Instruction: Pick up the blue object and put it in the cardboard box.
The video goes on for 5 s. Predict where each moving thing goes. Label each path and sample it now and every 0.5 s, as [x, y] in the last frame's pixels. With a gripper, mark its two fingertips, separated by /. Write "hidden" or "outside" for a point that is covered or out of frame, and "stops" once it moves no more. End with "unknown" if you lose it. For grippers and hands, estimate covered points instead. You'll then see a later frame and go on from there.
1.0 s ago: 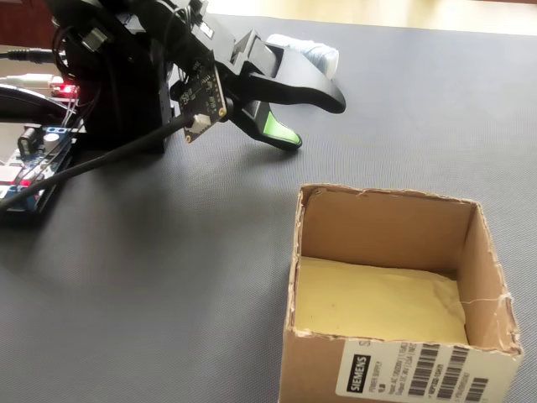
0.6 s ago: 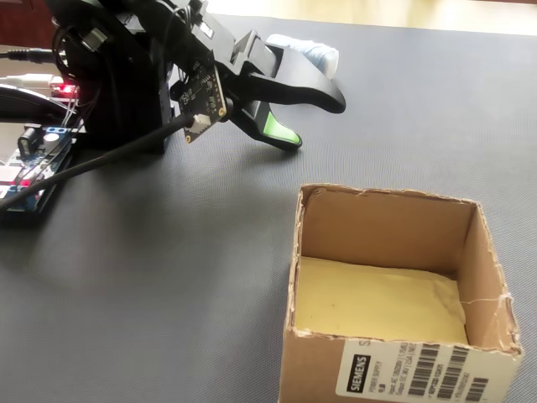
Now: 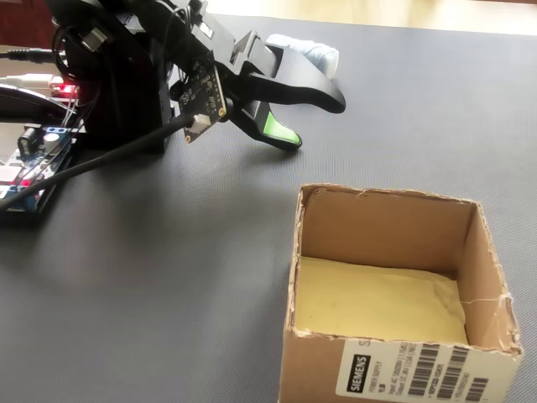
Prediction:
light blue thread spool: [303, 60] [303, 60] [303, 60] [303, 60] [303, 60] [303, 60] [303, 60] [303, 60] [303, 60] [308, 60] [315, 59]
black gripper with green pad: [300, 144]/[343, 107] [300, 144]/[343, 107] [300, 144]/[343, 107] [298, 135]/[341, 93] [297, 125]/[339, 79] [286, 108]/[324, 59] [280, 95]/[314, 44] [287, 72]/[324, 23] [274, 78]/[312, 33] [280, 77]/[319, 36] [292, 74]/[326, 39]

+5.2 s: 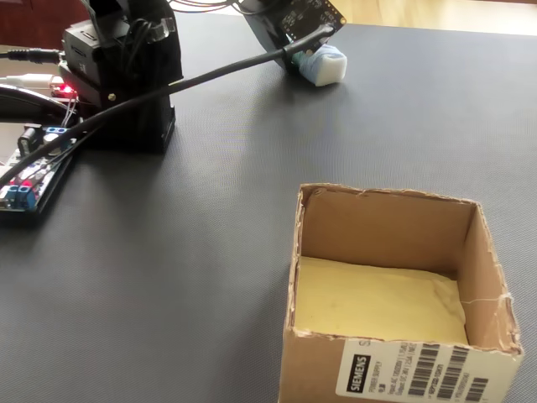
light blue thread spool: [318, 59] [333, 67] [347, 81] [360, 96] [374, 111] [378, 174] [399, 301] [412, 336] stops
black gripper with green pad: [297, 73]/[328, 41] [310, 80]/[343, 49] [325, 96]/[360, 64] [340, 113]/[379, 82] [356, 131]/[397, 99] [369, 185]/[404, 165] [376, 202]/[410, 172] [392, 169]/[429, 125] [402, 92]/[440, 32] [375, 95]/[415, 39] [340, 121]/[382, 73]

